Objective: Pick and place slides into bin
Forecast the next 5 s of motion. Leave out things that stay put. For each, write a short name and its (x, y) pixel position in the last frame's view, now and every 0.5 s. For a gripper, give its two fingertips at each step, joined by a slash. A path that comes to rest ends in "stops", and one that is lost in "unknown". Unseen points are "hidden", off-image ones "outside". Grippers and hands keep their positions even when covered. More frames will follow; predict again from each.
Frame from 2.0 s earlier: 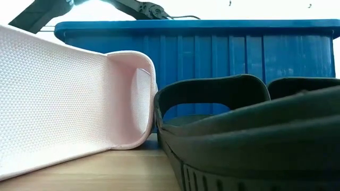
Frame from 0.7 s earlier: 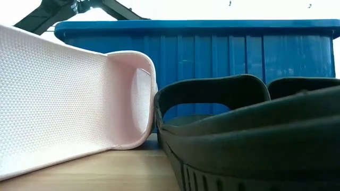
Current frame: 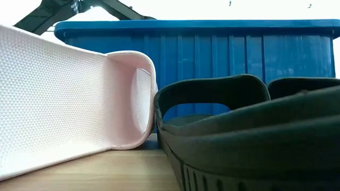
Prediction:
pink slide sandal: (73, 99) (73, 99) (73, 99) (73, 99) (73, 99) (73, 99) (73, 97) (73, 96) (72, 87) (86, 63) (93, 49)
left gripper: (173, 98)/(177, 98) (172, 99)/(176, 99) (171, 99)/(177, 100) outside outside outside outside (125, 70)/(142, 71) (128, 81)/(138, 80) (116, 41)/(126, 42) (109, 17)/(119, 19)

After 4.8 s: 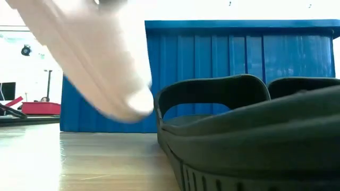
pink slide sandal: (93, 49) hidden (197, 6) hidden hidden hidden hidden hidden hidden hidden hidden
left gripper: (109, 17)/(119, 19) outside outside (177, 46)/(181, 47) (171, 68)/(175, 69) (165, 76)/(170, 77) (164, 78)/(169, 80) (162, 81)/(168, 83) outside outside outside

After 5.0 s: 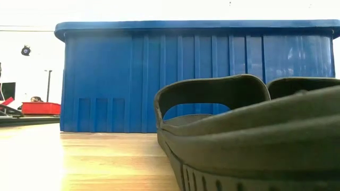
black slide with ribbed sole: (247, 135) (247, 135) (247, 135) (247, 135) (247, 135) (248, 130) (195, 65) (141, 4) hidden (206, 20) hidden
right gripper: outside outside outside outside (211, 63)/(227, 53) (209, 93)/(217, 98) outside outside outside (208, 22)/(209, 21) (214, 53)/(216, 52)

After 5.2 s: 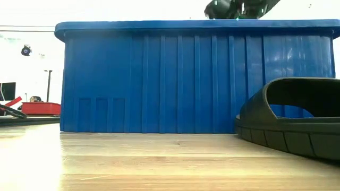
black slide sandal: (300, 120) (300, 120) (300, 120) (300, 120) (300, 120) (300, 120) (300, 120) (300, 120) (300, 120) (300, 120) (280, 92)
right gripper: (217, 65)/(219, 64) (220, 90)/(223, 89) (216, 98)/(219, 97) (212, 106)/(215, 106) (207, 99)/(210, 98) outside outside outside outside (283, 91)/(304, 110) outside

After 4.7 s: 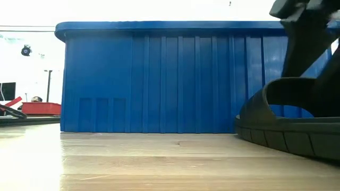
black slide sandal: (300, 120) (267, 74) (234, 28) (214, 1) hidden hidden hidden hidden hidden hidden hidden
right gripper: (283, 91)/(304, 110) outside outside outside outside (186, 67)/(188, 66) (180, 77)/(182, 76) (177, 86)/(180, 85) (181, 92)/(183, 91) (176, 88)/(180, 86) (180, 62)/(181, 58)

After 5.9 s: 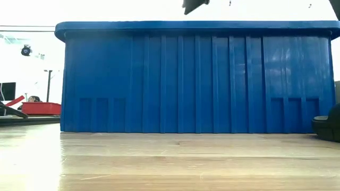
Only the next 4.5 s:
black slide sandal: (331, 125) (331, 125) (331, 125) (331, 125) (331, 125) (334, 126) (289, 34) (271, 13) (263, 15) hidden
right gripper: (185, 14)/(183, 6) outside outside outside outside outside outside outside (255, 19)/(259, 17) (245, 59)/(249, 58)

